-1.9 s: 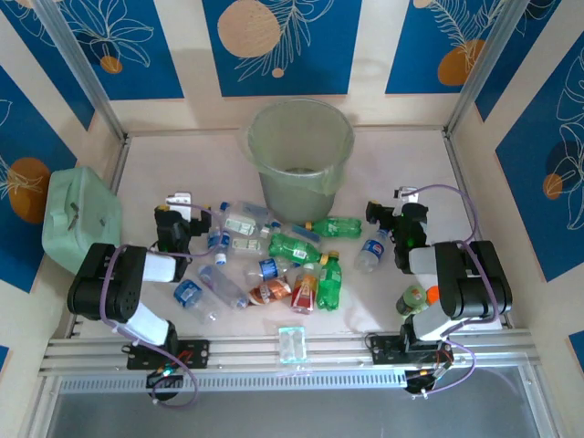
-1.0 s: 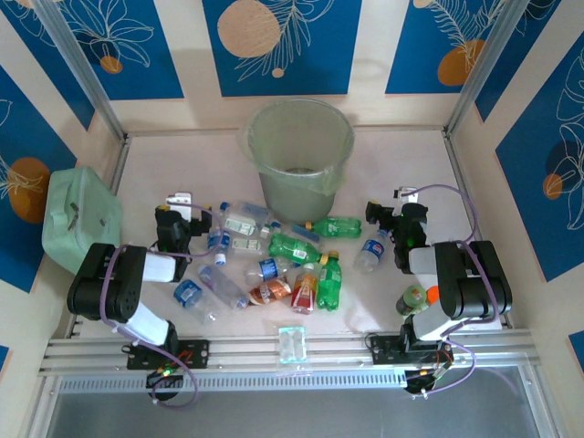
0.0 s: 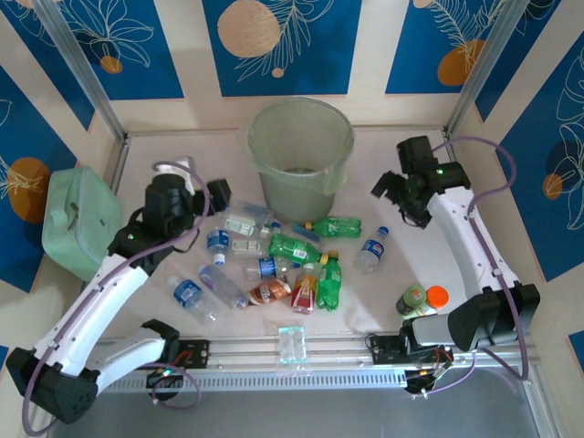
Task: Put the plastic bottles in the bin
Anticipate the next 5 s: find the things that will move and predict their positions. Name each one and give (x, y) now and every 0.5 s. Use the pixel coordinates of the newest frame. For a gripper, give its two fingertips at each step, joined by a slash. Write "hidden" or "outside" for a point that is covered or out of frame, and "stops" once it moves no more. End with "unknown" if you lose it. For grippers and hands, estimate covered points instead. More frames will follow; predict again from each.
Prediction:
blue-label water bottle with blue cap: (371, 250) (371, 250) (371, 250) (372, 250) (373, 240) (362, 200) (328, 175) (319, 172) (311, 166) (312, 125) (313, 130)
robot's left gripper: (195, 188)/(222, 182) (230, 216)/(251, 216) (232, 221)/(253, 220) (238, 223)/(257, 221) (238, 221)/(259, 219) (265, 190)/(285, 188) (310, 186)/(312, 186) (314, 192)/(316, 193) (308, 191)/(314, 194) (294, 128)/(313, 132) (296, 148)/(315, 153)
robot's right gripper: (385, 195)/(416, 215) (375, 228)/(401, 243) (368, 234)/(392, 248) (369, 241)/(387, 253) (376, 232)/(392, 242) (362, 172)/(378, 181) (327, 150)/(337, 158) (315, 149)/(323, 156) (328, 143)/(347, 160) (385, 159)/(403, 188) (377, 181)/(397, 210)

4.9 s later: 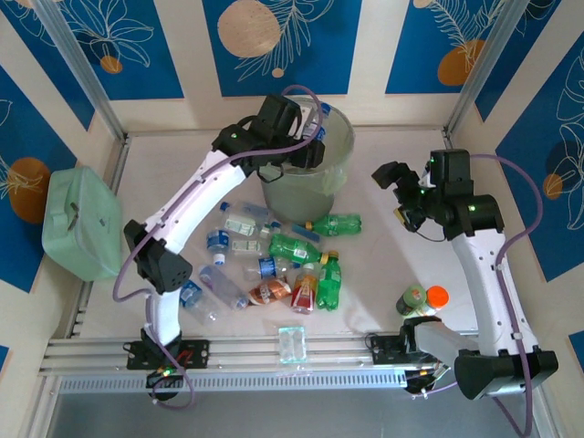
blue-label water bottle with white cap: (194, 300) (194, 300) (194, 300) (194, 300) (194, 300) (195, 300) (199, 290) (207, 241) (215, 192) (220, 151) (222, 152)
clear unlabelled bottle: (224, 287) (224, 287) (224, 287) (224, 287) (224, 287) (224, 287) (221, 291) (210, 302) (199, 313) (189, 322) (203, 313)
robot's left gripper: (298, 148)/(317, 152) (289, 148)/(314, 154) (244, 161)/(273, 164) (162, 256)/(190, 239) (167, 288)/(188, 268) (176, 300)/(193, 281) (178, 297)/(193, 281) (165, 248)/(180, 233) (208, 166)/(210, 154) (214, 134)/(204, 127) (220, 132)/(206, 128)
robot's right gripper: (378, 180)/(397, 209) (375, 183)/(395, 212) (357, 191)/(381, 215) (328, 197)/(357, 211) (314, 204)/(344, 212) (310, 204)/(340, 212) (310, 201)/(340, 209) (281, 196)/(311, 199) (252, 195)/(280, 193) (245, 173)/(264, 179) (223, 174)/(239, 183)

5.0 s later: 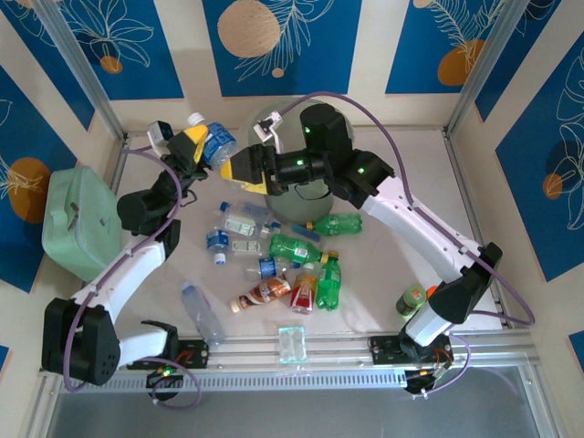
blue-label water bottle with white cap: (222, 152) (224, 156) (252, 148) (281, 141) (298, 136) hidden hidden hidden hidden hidden hidden
clear unlabelled bottle: (203, 313) (219, 305) (219, 305) (219, 305) (219, 305) (219, 305) (219, 305) (219, 305) (219, 279) (235, 228) (249, 182)
blue-label water bottle with white cap: (218, 236) (218, 236) (218, 236) (218, 236) (215, 237) (206, 238) (196, 240) (201, 239) hidden (202, 239) (202, 239)
robot's left gripper: (221, 133)/(206, 128) (224, 138)/(207, 133) (220, 157)/(216, 145) (193, 211)/(214, 196) (183, 259)/(210, 243) (193, 280)/(216, 267) (203, 291)/(224, 279) (206, 292)/(223, 283) (207, 261)/(221, 253) (222, 202)/(231, 193) (238, 169)/(241, 159)
robot's right gripper: (223, 174)/(239, 183) (225, 176)/(236, 181) (242, 156)/(256, 162) (288, 137)/(307, 143) (289, 138)/(318, 144) (260, 164)/(292, 163) (254, 205)/(285, 201) (252, 206)/(283, 204) (252, 200)/(281, 200) (249, 193)/(276, 194) (267, 185)/(295, 188)

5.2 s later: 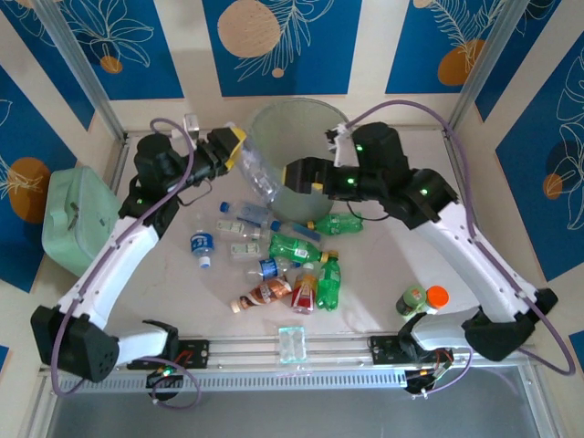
clear unlabelled bottle: (254, 165) (273, 121) hidden hidden hidden hidden hidden hidden hidden hidden hidden
green bottle with yellow cap: (337, 224) (337, 224) (337, 224) (337, 224) (337, 224) (337, 224) (338, 225) (356, 217) (353, 197) (328, 173) (308, 150)
green bottle with yellow cap: (329, 282) (329, 282) (329, 282) (329, 282) (329, 282) (329, 282) (329, 282) (331, 283) (334, 284) (339, 286) (344, 288)
green bottle with barcode label: (297, 249) (297, 249) (297, 249) (297, 249) (297, 249) (297, 249) (297, 249) (301, 249) (305, 249) stops
robot's left gripper: (240, 146)/(243, 135) (257, 106)/(261, 94) (275, 127)/(289, 106) (245, 134)/(260, 124) (231, 212)/(248, 202) (230, 211)/(246, 201) (230, 212)/(246, 202) (229, 212)/(246, 202) (241, 202)/(257, 198) (255, 200)/(266, 199) (237, 205)/(255, 200)
robot's right gripper: (285, 177)/(313, 181) (355, 184)/(380, 205) (373, 193)/(393, 221) (365, 196)/(380, 223) (352, 202)/(365, 228) (348, 210)/(359, 234) (350, 219)/(358, 237) (369, 209)/(378, 226) (387, 183)/(401, 199) (335, 157)/(350, 168) (319, 119)/(334, 132)

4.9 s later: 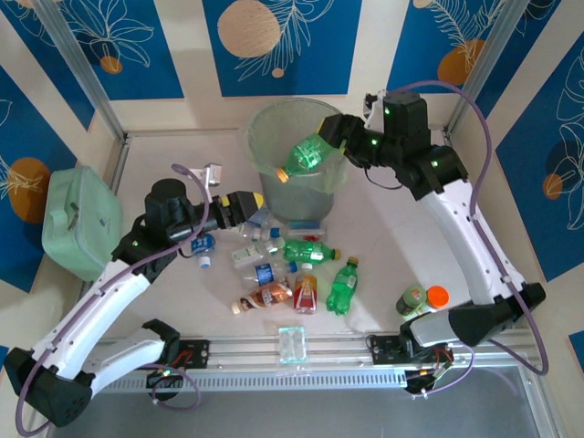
green bottle with yellow cap: (308, 154) (312, 131) hidden hidden hidden hidden hidden hidden hidden hidden hidden
blue-label water bottle with white cap: (202, 239) (202, 239) (202, 239) (202, 239) (202, 239) (201, 240) (200, 241) (201, 218) (214, 186) (219, 166) (223, 164)
robot's left gripper: (248, 202)/(261, 199) (182, 216)/(213, 203) (174, 223)/(202, 210) (184, 227)/(209, 216) (188, 227)/(210, 218) (186, 228)/(206, 220) (186, 228)/(202, 222) (182, 207)/(196, 198) (201, 172)/(207, 160) (207, 149)/(204, 138) (214, 149)/(209, 138)
robot's right gripper: (321, 130)/(336, 142) (320, 107)/(340, 122) (312, 120)/(337, 135) (273, 174)/(299, 175) (263, 201)/(290, 201) (257, 208)/(283, 207) (256, 209)/(282, 208) (250, 199)/(277, 198) (239, 197)/(265, 194) (234, 202)/(259, 198) (231, 197)/(249, 194)

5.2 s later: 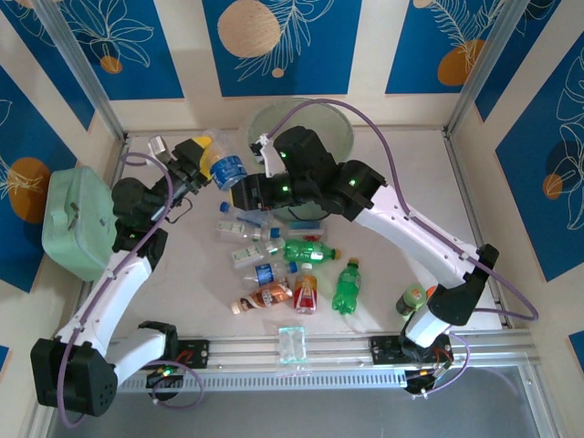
blue-label water bottle with white cap: (224, 164) (235, 153) (270, 124) (294, 127) (301, 152) (303, 167) (295, 165) stops
green bottle with yellow cap: (347, 287) (347, 287) (347, 287) (347, 287) (347, 287) (347, 287) (347, 287) (347, 287) (347, 284) (334, 264) (314, 239)
robot's left gripper: (216, 151)/(210, 141) (216, 166)/(213, 145) (199, 183)/(212, 165) (207, 198)/(221, 182) (209, 200)/(224, 184) (209, 200)/(225, 184) (210, 196)/(225, 181) (210, 196)/(225, 181) (210, 199)/(225, 184) (211, 199)/(225, 184) (241, 187)/(251, 177)
robot's right gripper: (233, 197)/(246, 195) (238, 194)/(246, 193) (271, 143)/(279, 145) (288, 136)/(298, 142) (279, 127)/(301, 139) (319, 178)/(350, 183) (343, 263)/(373, 272) (340, 279)/(367, 289) (339, 278)/(360, 286) (338, 265)/(356, 272) (282, 218)/(298, 216)

